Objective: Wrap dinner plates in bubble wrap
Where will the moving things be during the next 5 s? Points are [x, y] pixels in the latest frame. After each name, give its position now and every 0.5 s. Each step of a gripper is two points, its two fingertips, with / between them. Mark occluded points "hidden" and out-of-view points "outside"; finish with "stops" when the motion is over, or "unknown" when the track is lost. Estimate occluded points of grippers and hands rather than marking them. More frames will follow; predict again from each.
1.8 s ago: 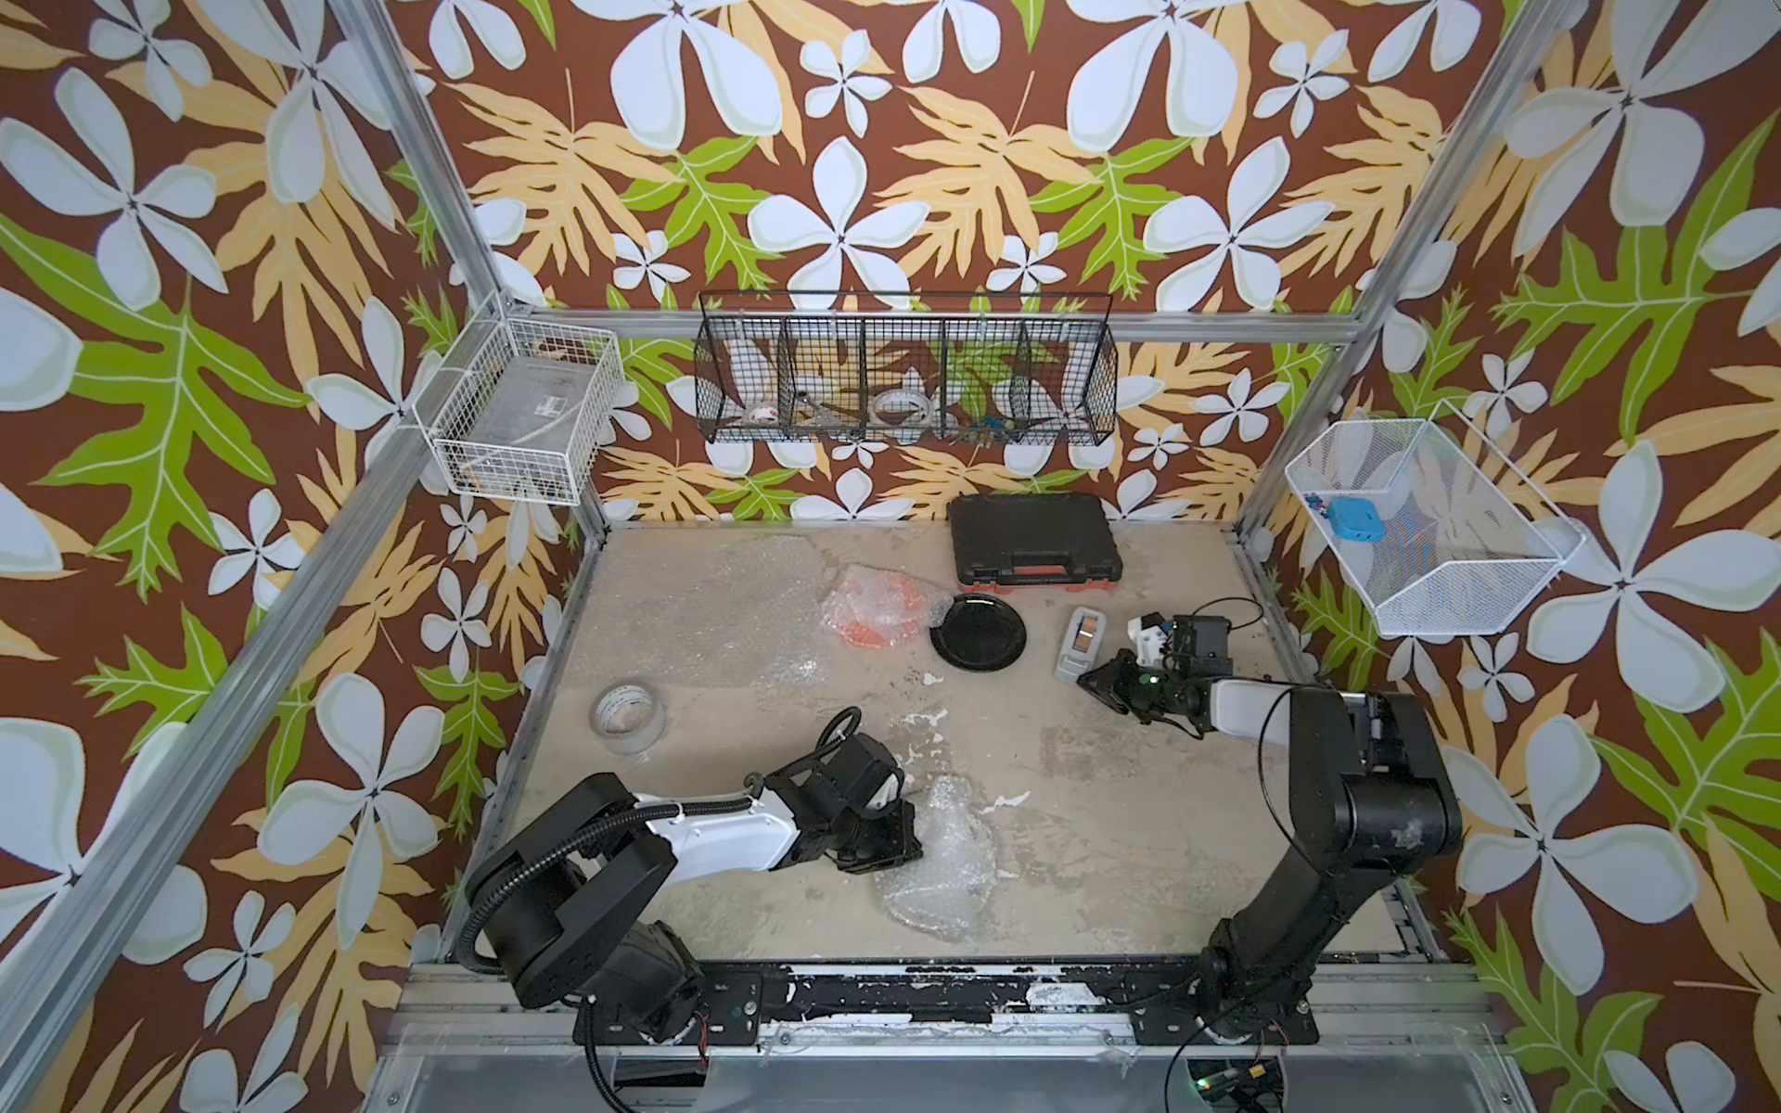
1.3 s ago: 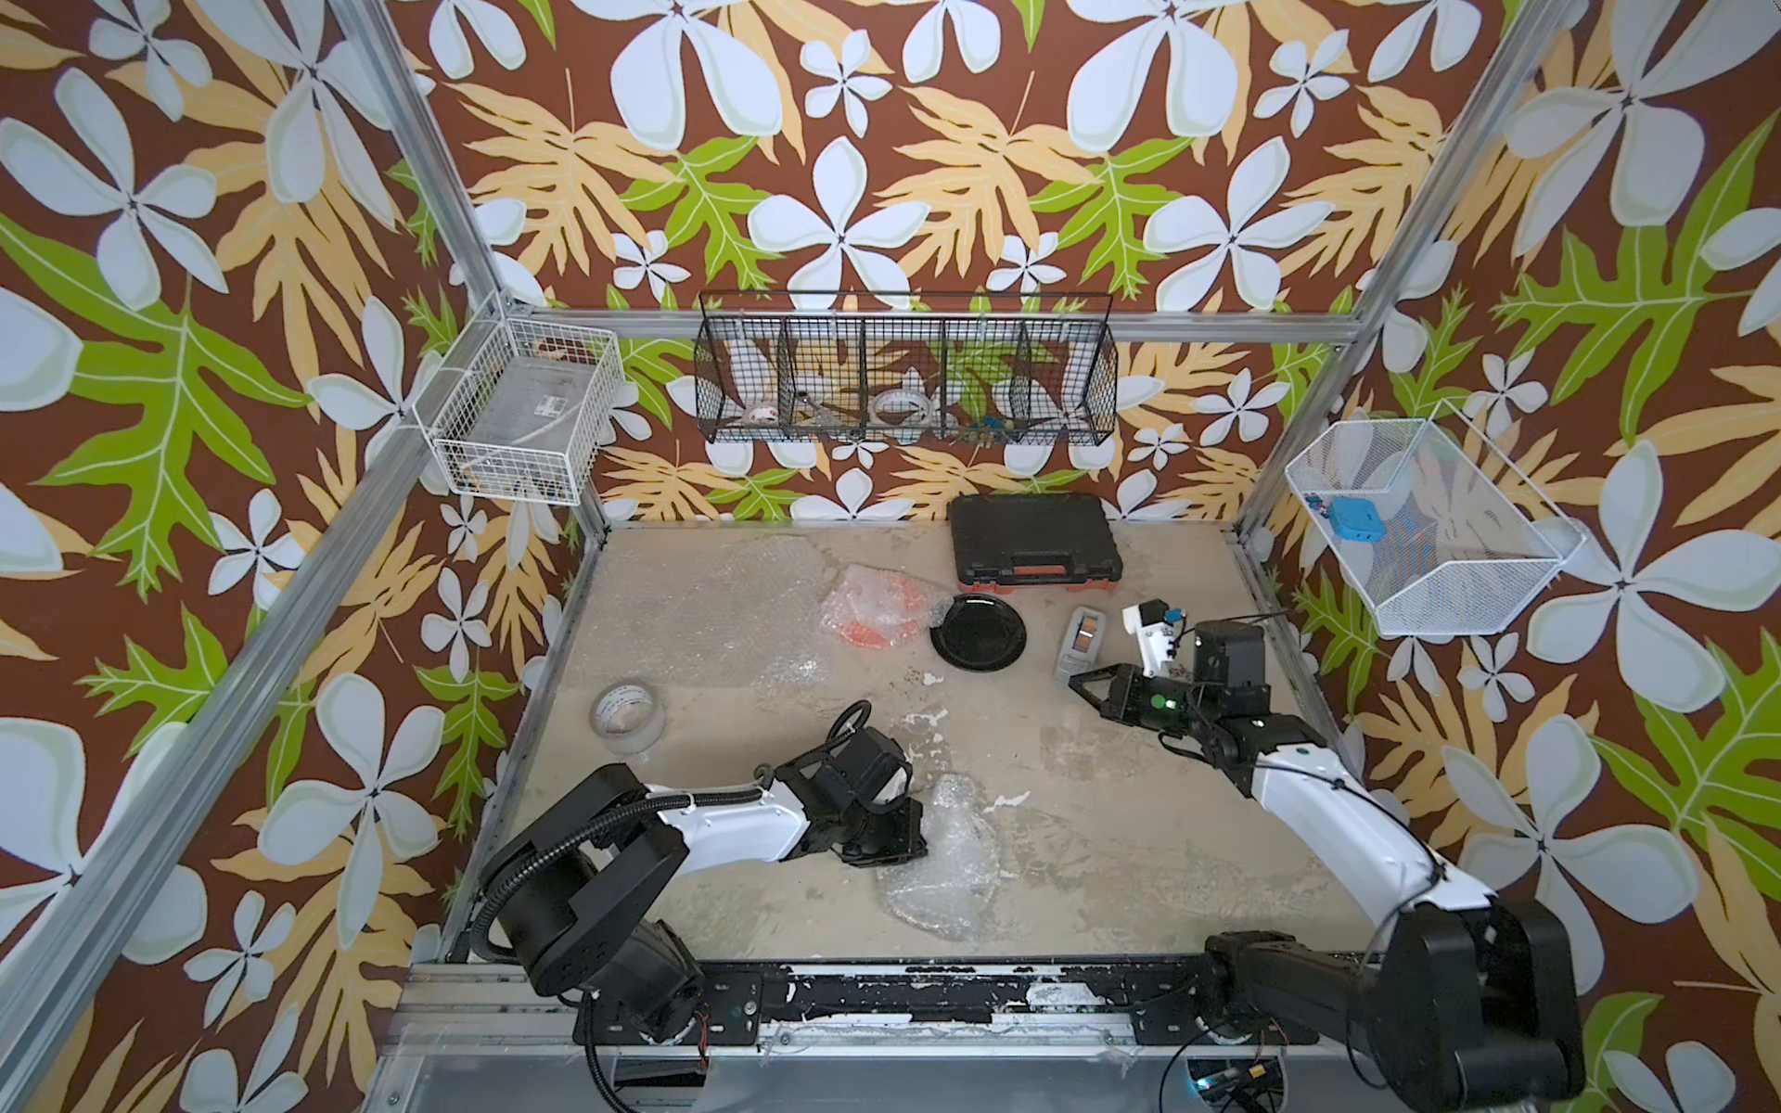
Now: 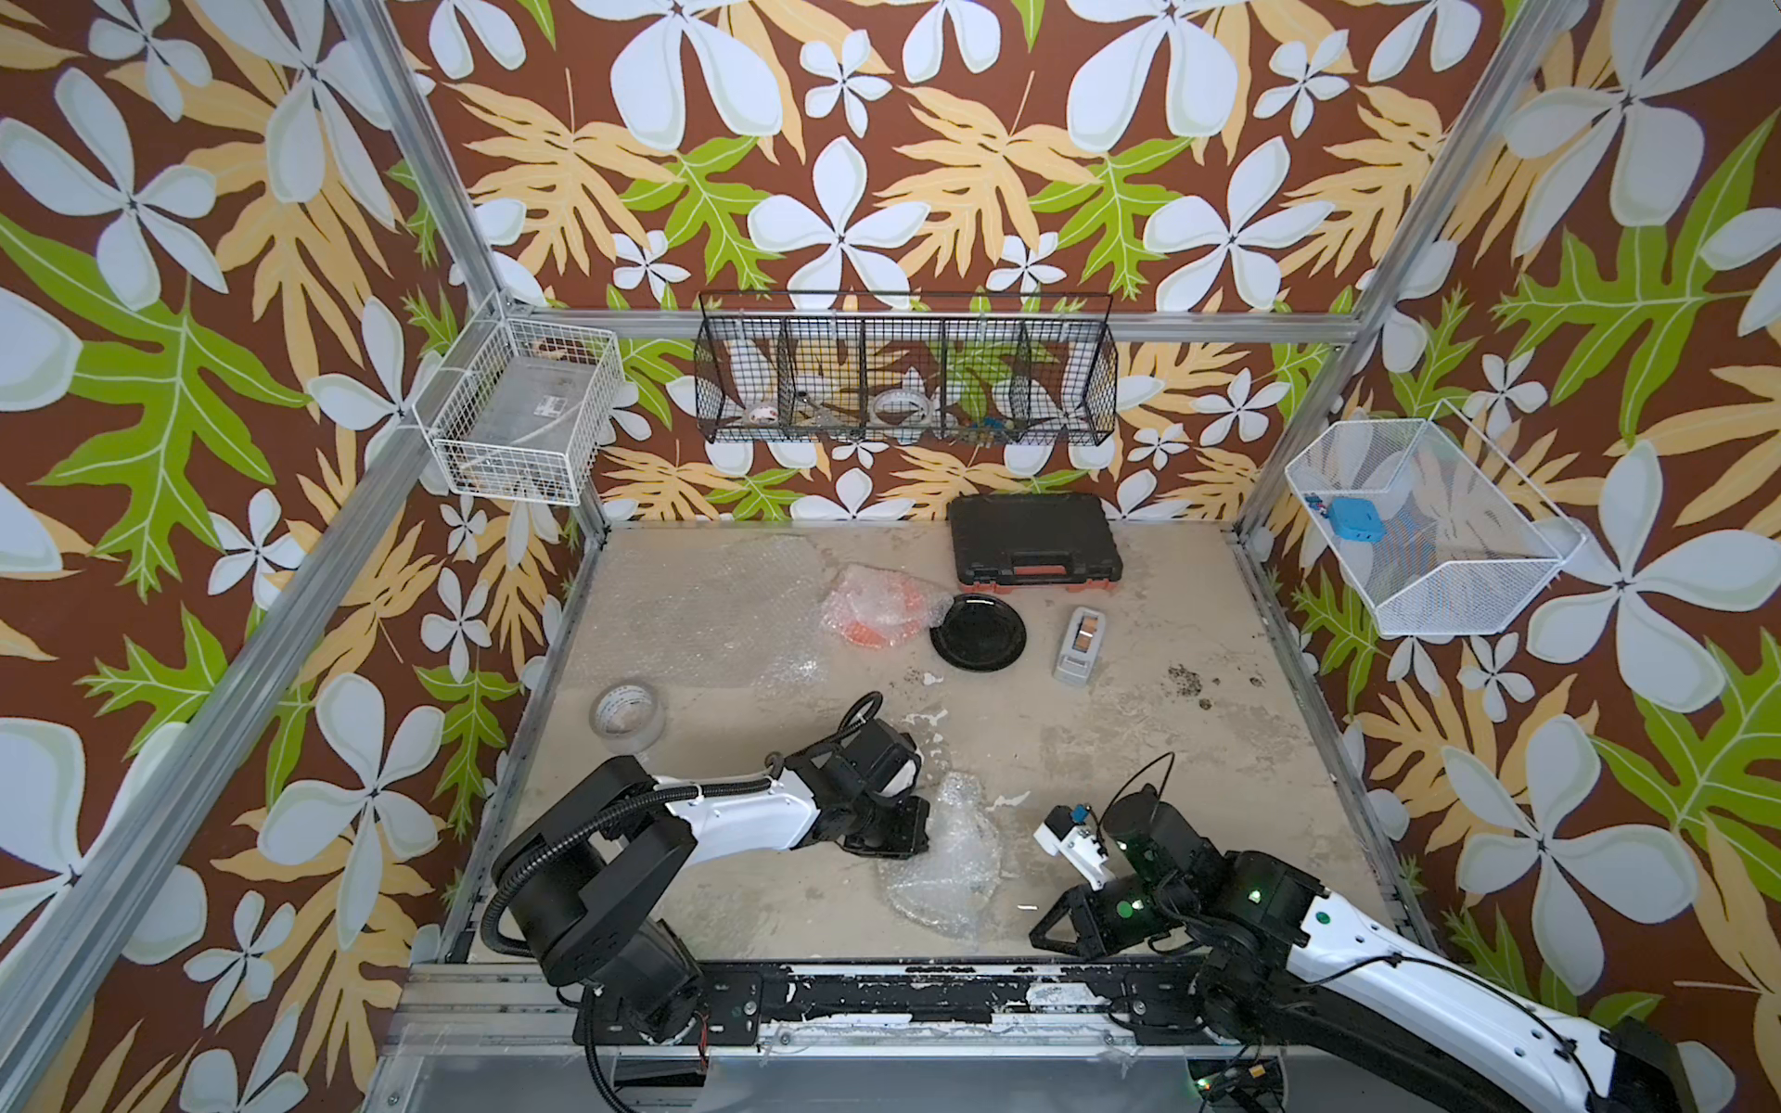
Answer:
robot's right gripper: [1032, 941]/[1032, 941] [1027, 959]/[1027, 959] [971, 885]/[972, 885] [950, 849]/[951, 849] [945, 832]/[956, 826] [964, 772]/[988, 759] [954, 824]/[965, 823] [940, 839]/[956, 843] [944, 808]/[960, 810] [953, 818]/[968, 819] [942, 835]/[955, 837]

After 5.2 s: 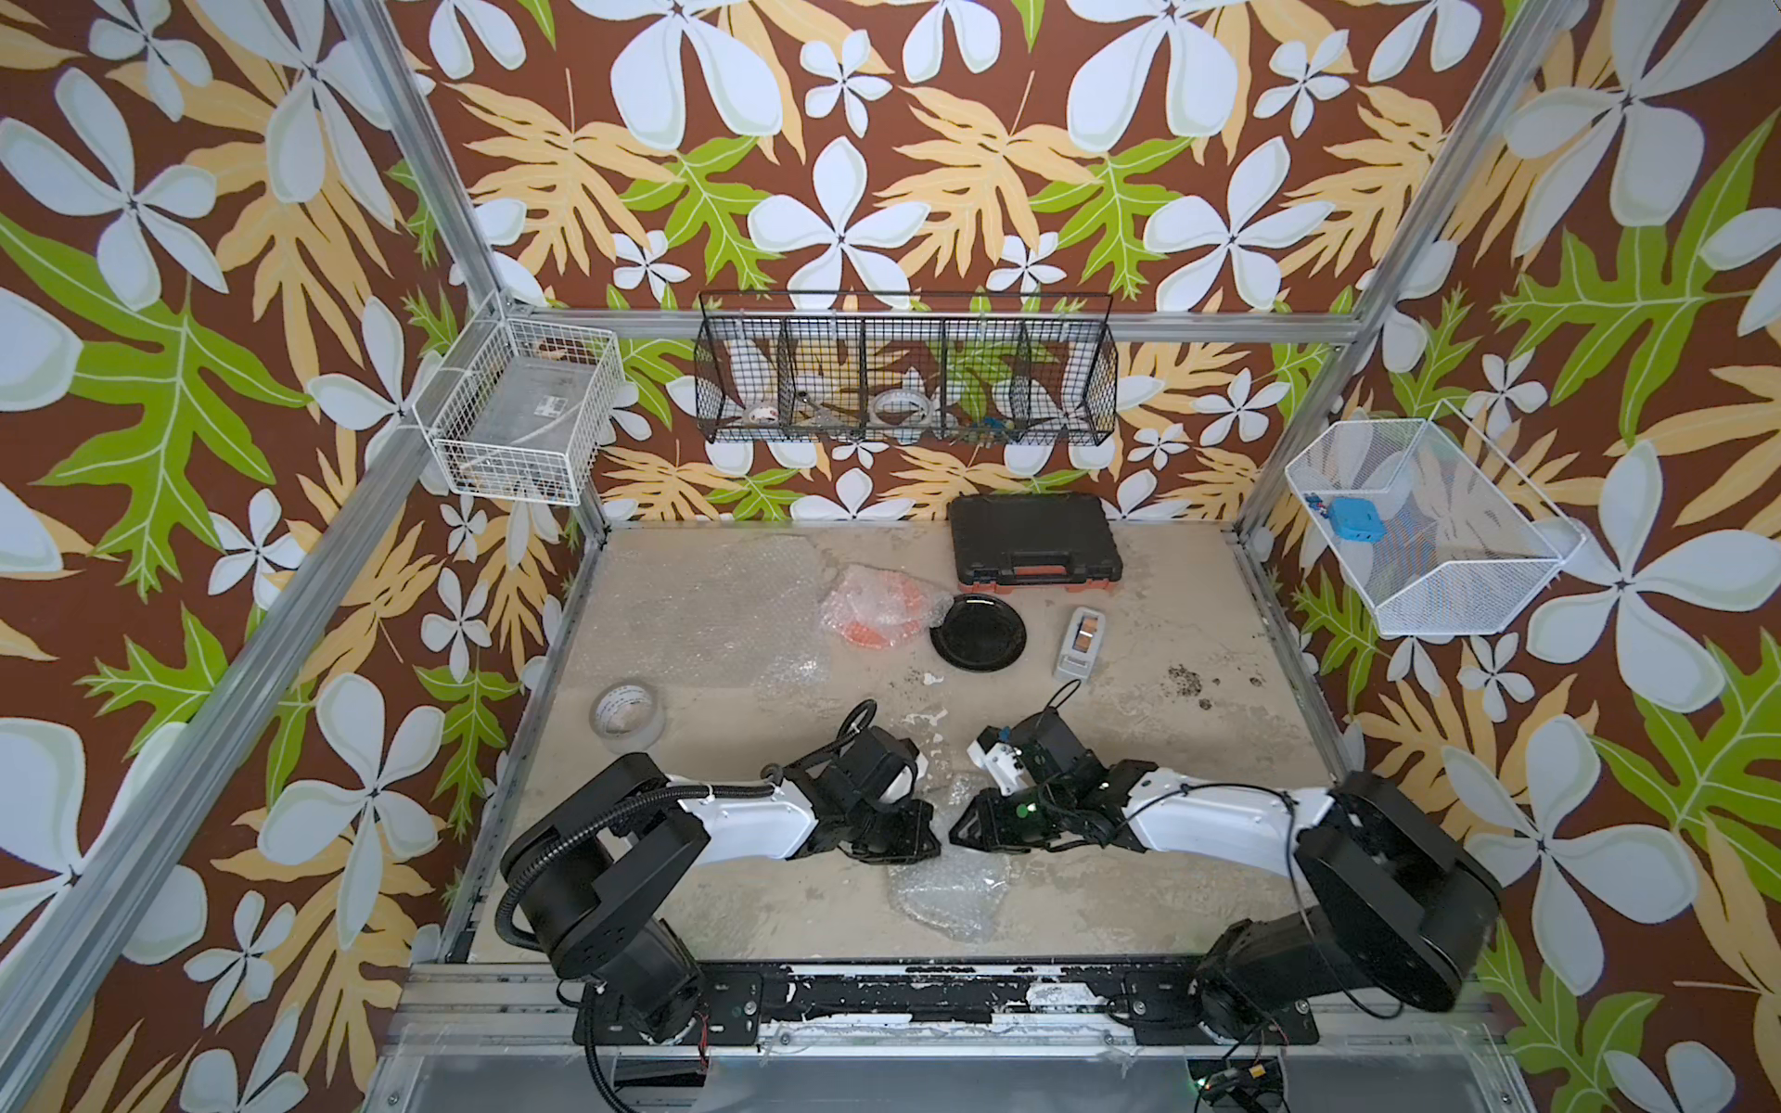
bubble-wrapped white plate: [952, 860] [952, 860] [952, 860] [952, 860] [952, 860] [960, 835] [1037, 721] [1173, 615] [1189, 640] stops
robot's left gripper: [936, 852]/[937, 852] [937, 853]/[937, 853] [936, 856]/[936, 856] [937, 856]/[937, 856] [937, 856]/[937, 856] [921, 808]/[945, 807] [824, 709]/[858, 703] [812, 676]/[845, 673] [814, 663]/[850, 662] [799, 654]/[835, 658] [791, 624]/[792, 624]
robot's right gripper: [951, 837]/[964, 838] [987, 884]/[998, 888] [985, 891]/[1000, 897] [996, 900]/[1012, 908] [990, 895]/[996, 899] [998, 882]/[999, 882] [1071, 749]/[1072, 749] [1202, 658]/[1202, 658] [1194, 666]/[1199, 687] [1185, 670]/[1200, 706] [1172, 660]/[1191, 691]

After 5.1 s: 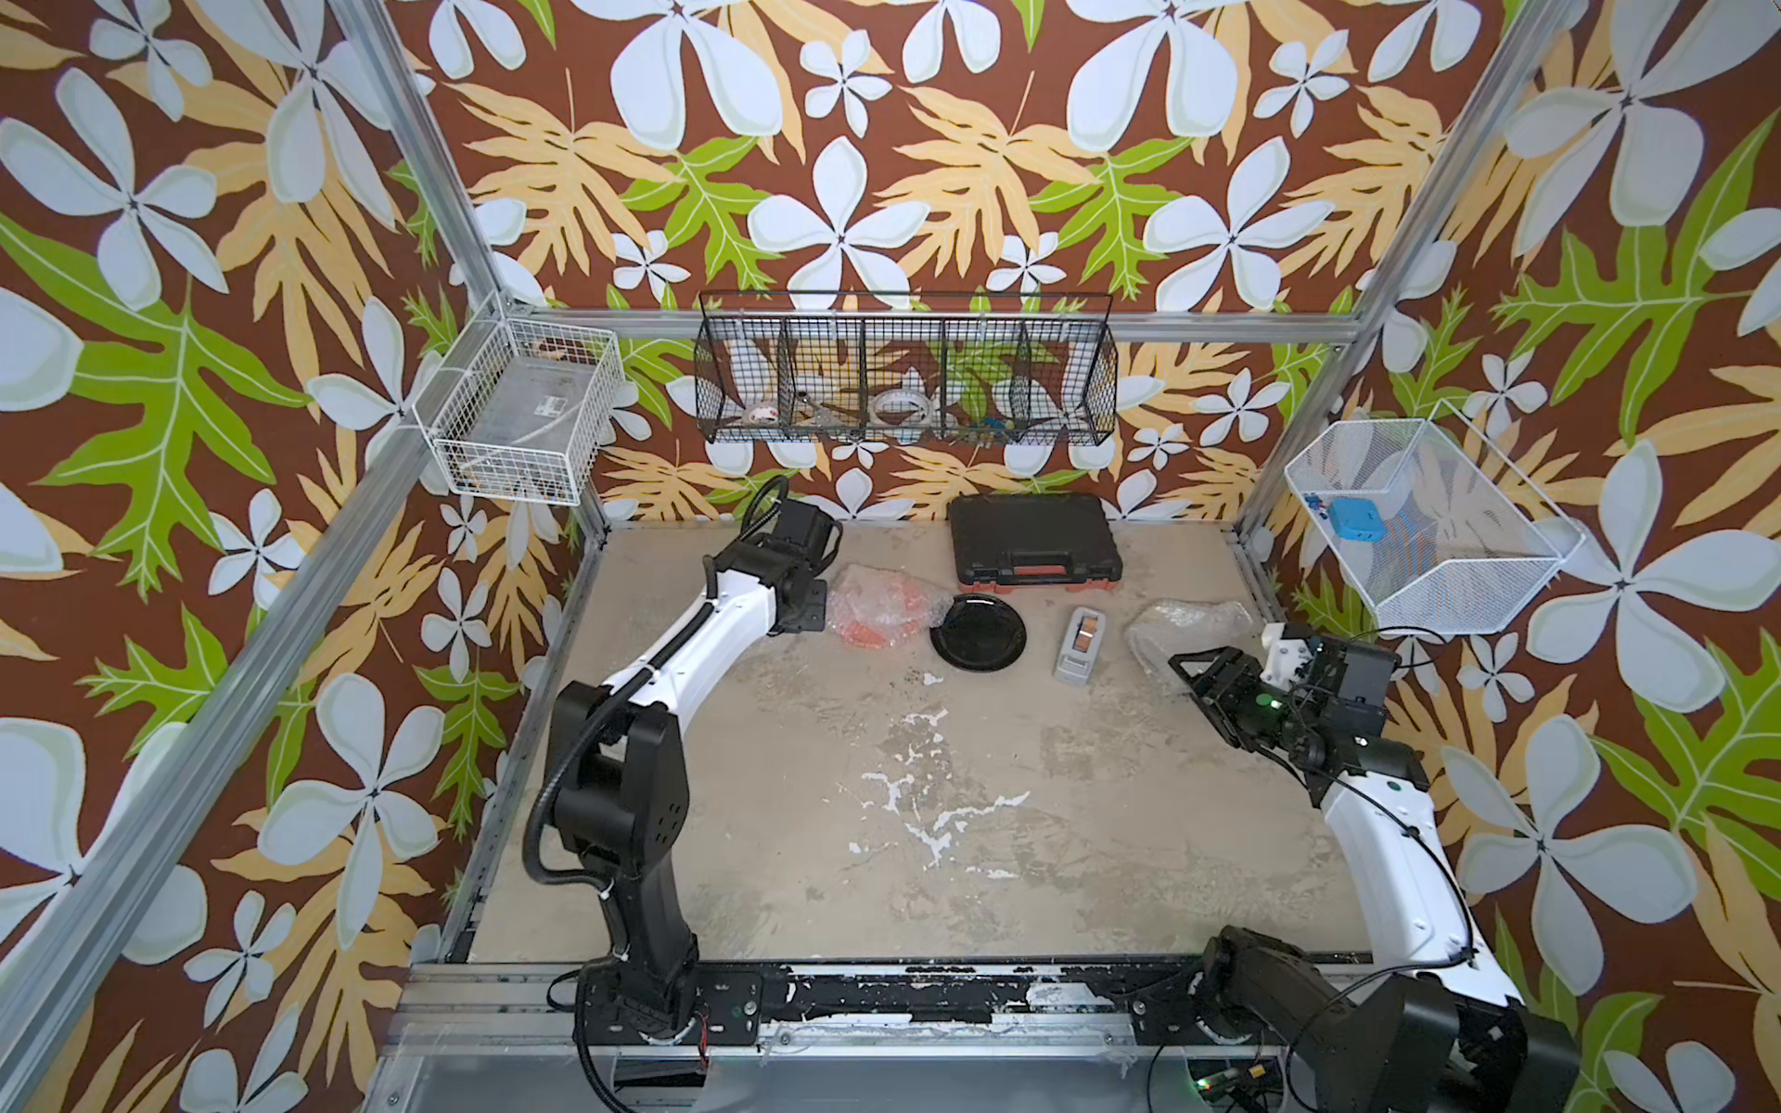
clear bubble wrap sheet: [718, 604] [846, 696] [934, 828] stops
black plate: [977, 632] [977, 632] [977, 632] [977, 632] [977, 632] [973, 630] [974, 657] [979, 704] [943, 798] stops
robot's left gripper: [790, 611]/[790, 611] [921, 764]/[922, 765] [1079, 845]/[1091, 847] [929, 823]/[958, 824] [855, 859]/[882, 858] [862, 835]/[891, 834] [851, 822]/[881, 820] [825, 810]/[858, 804] [841, 844]/[857, 841] [846, 828]/[859, 826] [848, 830]/[859, 827]
robot's right gripper: [1173, 659]/[1192, 689] [1174, 653]/[1193, 682] [1156, 660]/[1176, 688] [1060, 657]/[1083, 677] [1014, 649]/[1036, 668] [996, 650]/[1009, 661] [1015, 643]/[1015, 643] [1035, 704]/[1036, 704] [992, 805]/[992, 805] [989, 782]/[1008, 785] [945, 897]/[950, 857]

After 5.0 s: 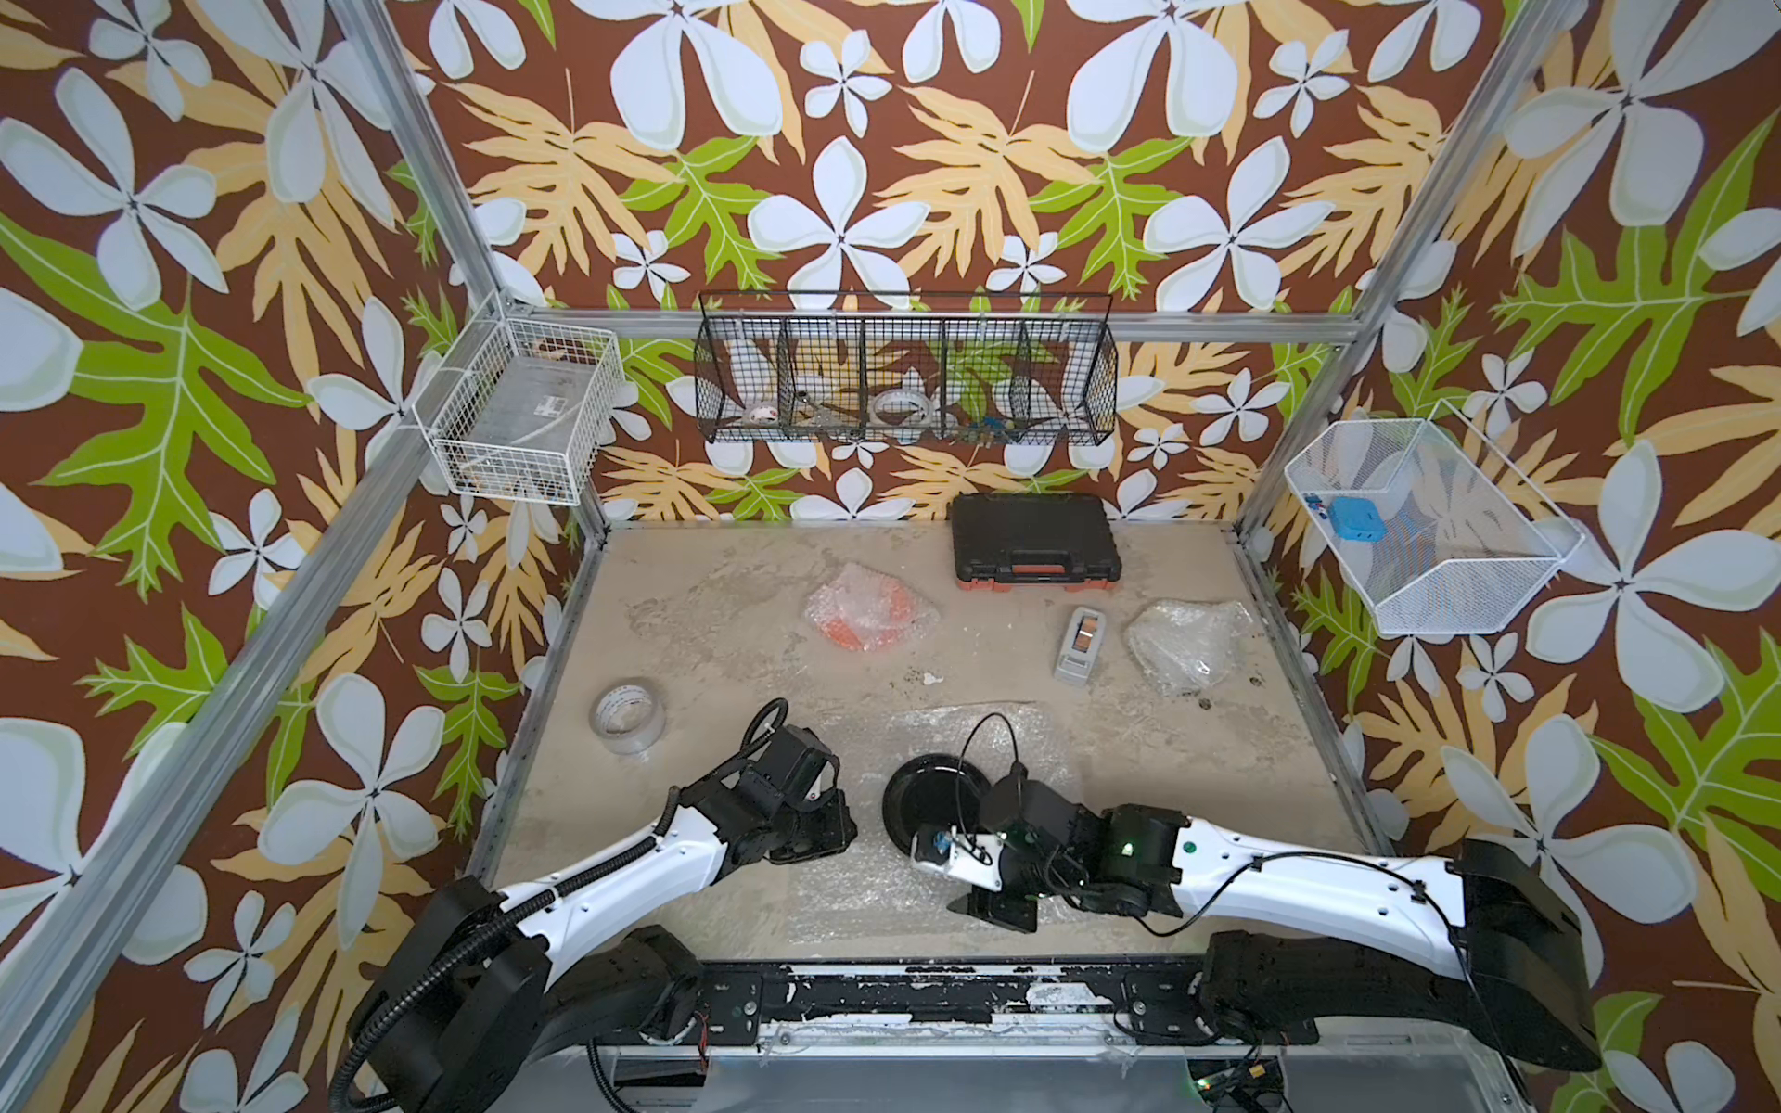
clear bubble wrap sheet: [941, 821] [941, 821] [939, 823] [935, 826] [936, 807] [942, 790] [948, 780] stops
robot's left gripper: [847, 832]/[857, 830] [841, 852]/[851, 848] [839, 852]/[848, 848] [838, 829]/[848, 825] [841, 789]/[846, 788] [896, 844]/[897, 844] [929, 834]/[929, 834] [930, 810]/[930, 809] stops
robot's right gripper: [951, 906]/[954, 865] [984, 936]/[976, 892] [975, 915]/[972, 899] [970, 917]/[969, 915] [950, 862]/[951, 861] [953, 839]/[954, 839] [950, 830]/[950, 830] [967, 796]/[981, 788] [975, 843]/[996, 836] [1077, 783]/[1106, 788] [1056, 822]/[1097, 844]

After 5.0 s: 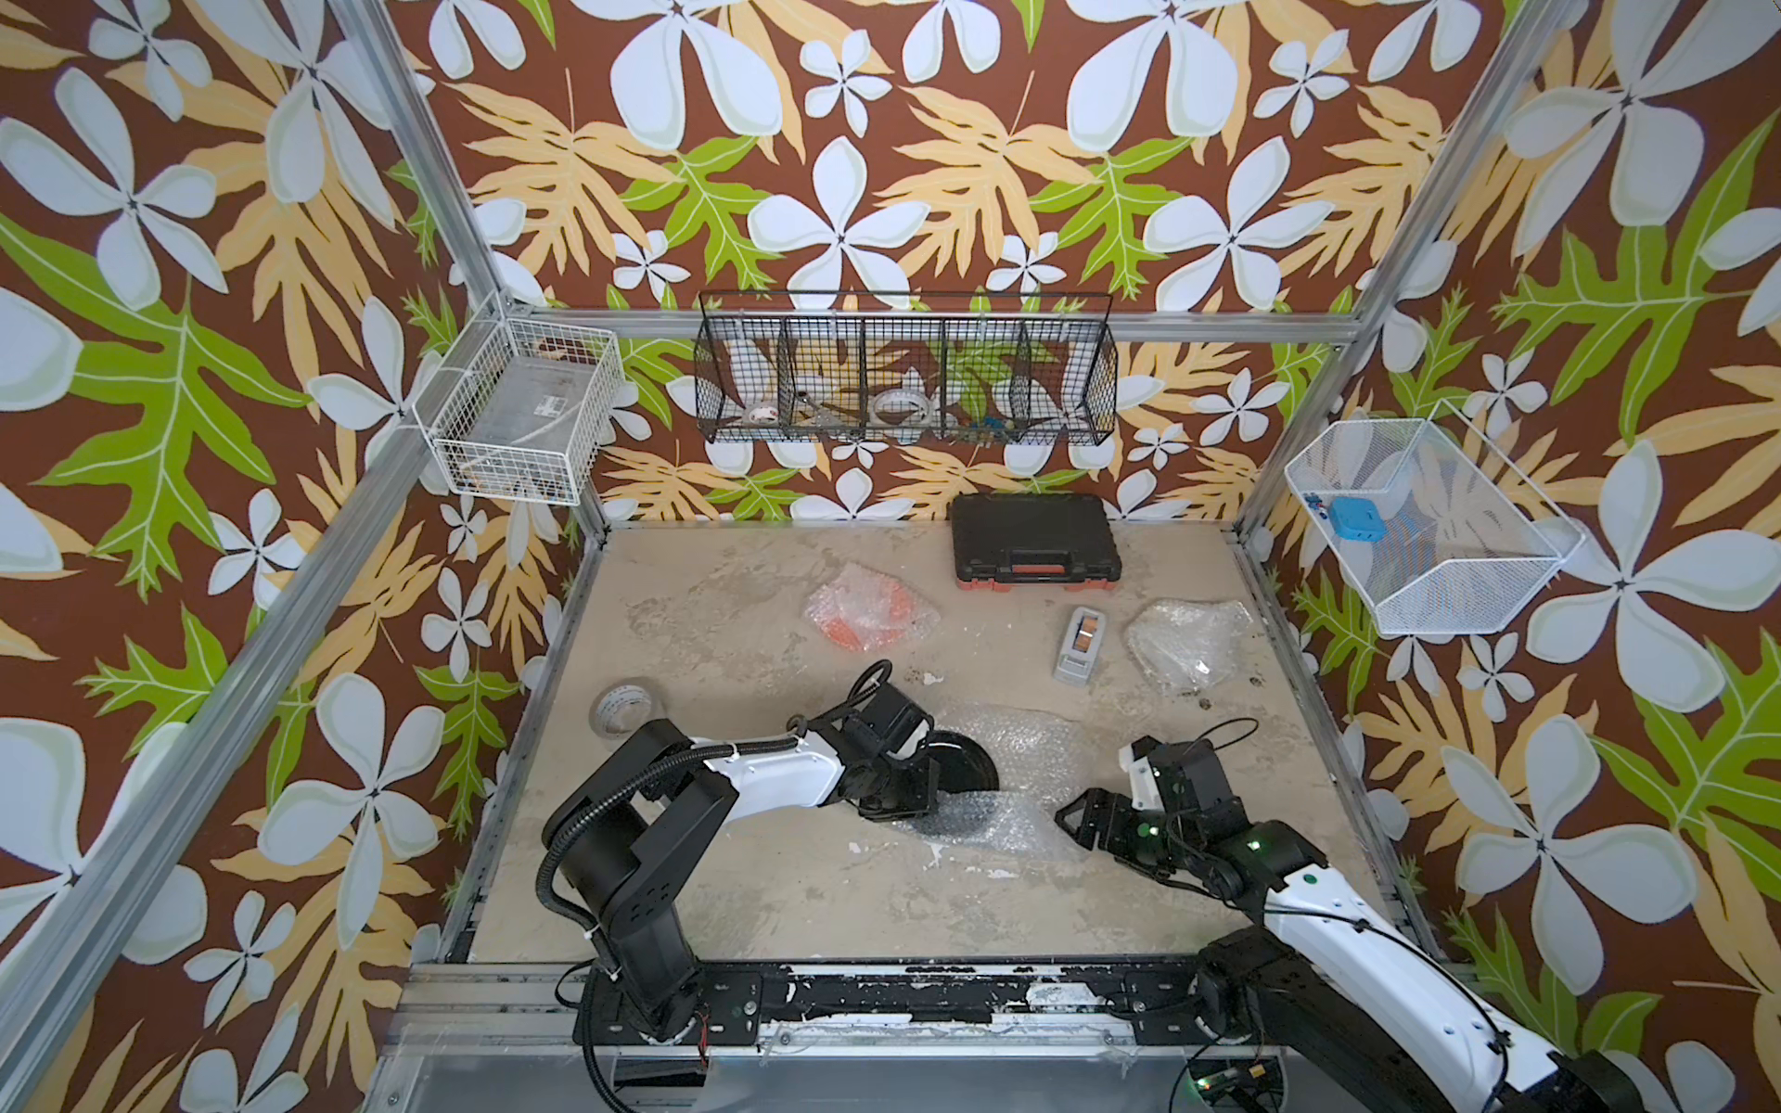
robot's left gripper: [935, 808]/[935, 808] [935, 808]/[935, 808] [936, 808]/[936, 808] [935, 807]/[935, 807] [932, 800]/[933, 800] [939, 800]/[940, 800] [942, 803]/[942, 803] [944, 768]/[944, 768] [964, 816]/[964, 816] stops
robot's right gripper: [1057, 818]/[1099, 838] [1062, 802]/[1102, 823] [1044, 852]/[1089, 874] [1058, 827]/[1074, 836] [1093, 817]/[1094, 817] [1058, 768]/[1058, 769] [969, 775]/[970, 776] [964, 794]/[965, 795] [971, 801]/[972, 801] [989, 743]/[1008, 751] [1059, 697]/[1088, 714]

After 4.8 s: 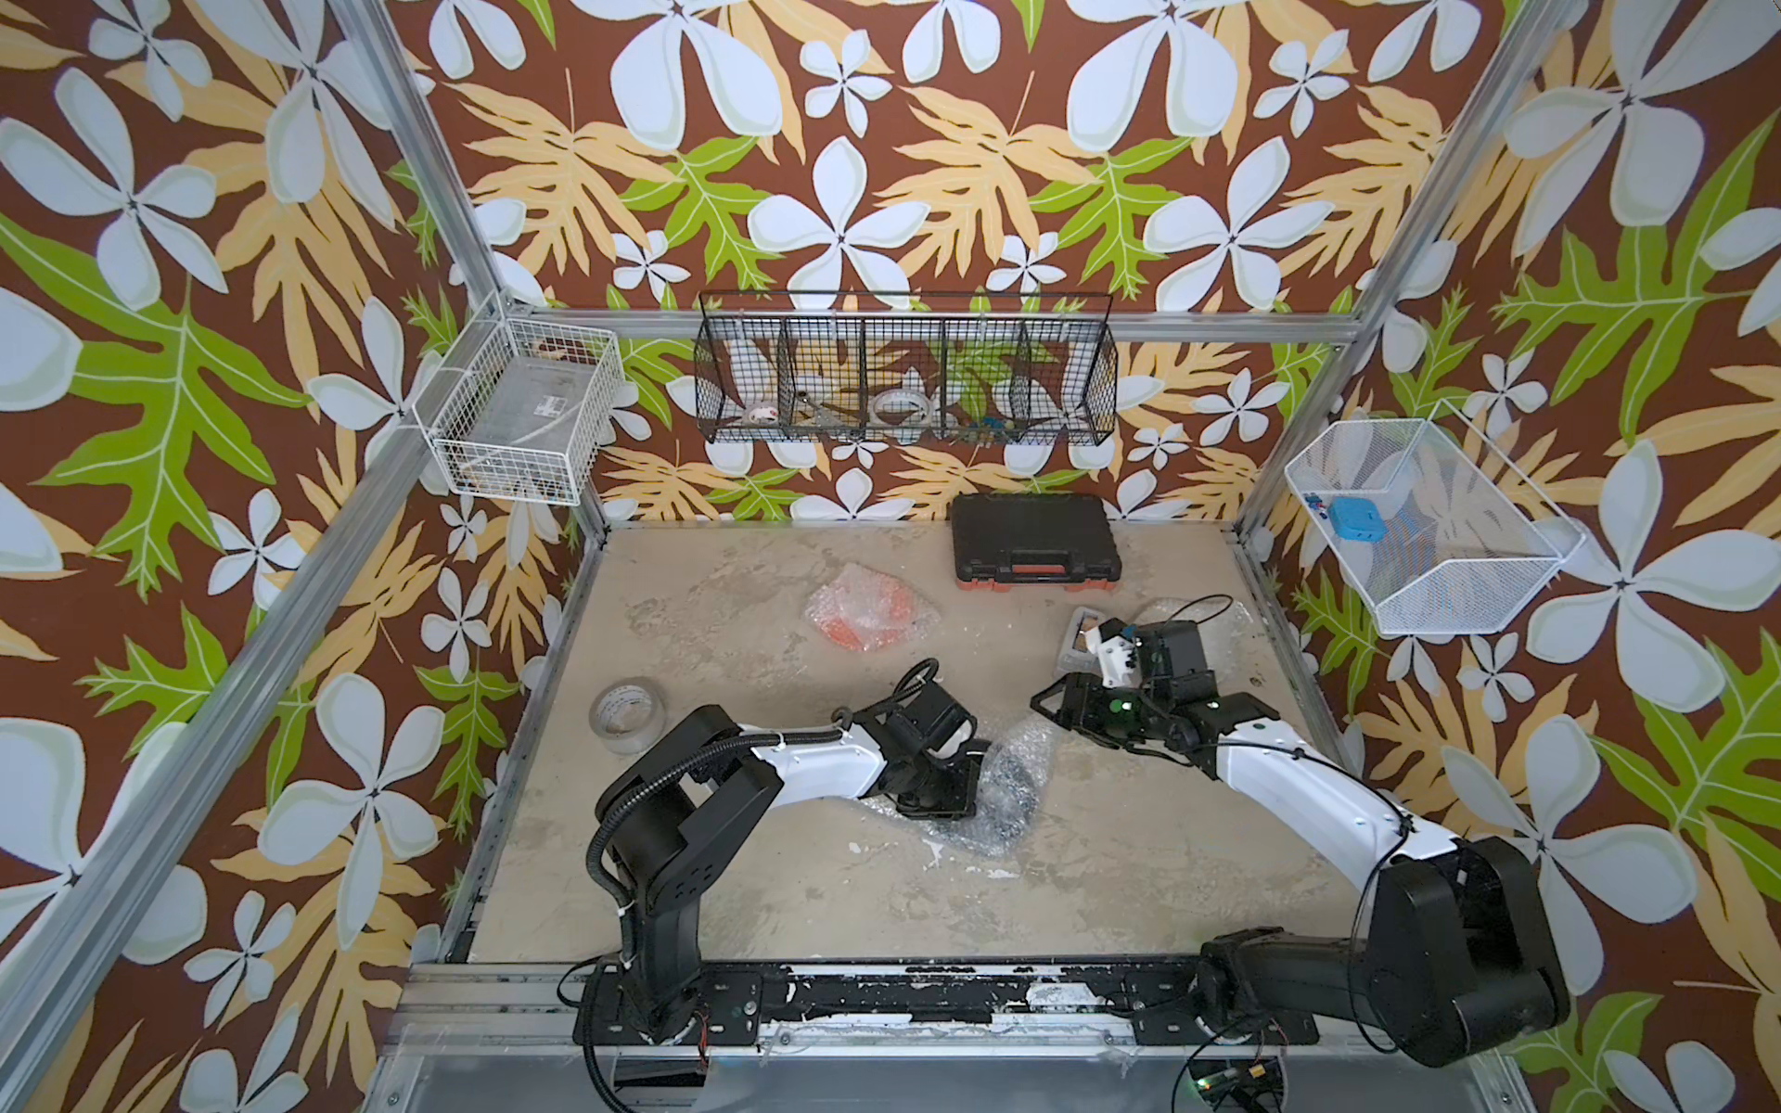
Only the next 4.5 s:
black plate: [977, 793] [977, 793] [977, 793] [978, 793] [980, 793] [978, 793] [975, 794] [972, 803] [971, 821] [971, 828]
robot's right gripper: [1031, 703]/[1058, 715] [1048, 700]/[1074, 718] [1049, 696]/[1061, 705] [1047, 711]/[1071, 727] [1053, 717]/[1067, 727] [1058, 714]/[1058, 714] [1022, 736]/[1023, 736] [972, 830]/[973, 830] [957, 858]/[958, 858] [954, 850]/[960, 853]

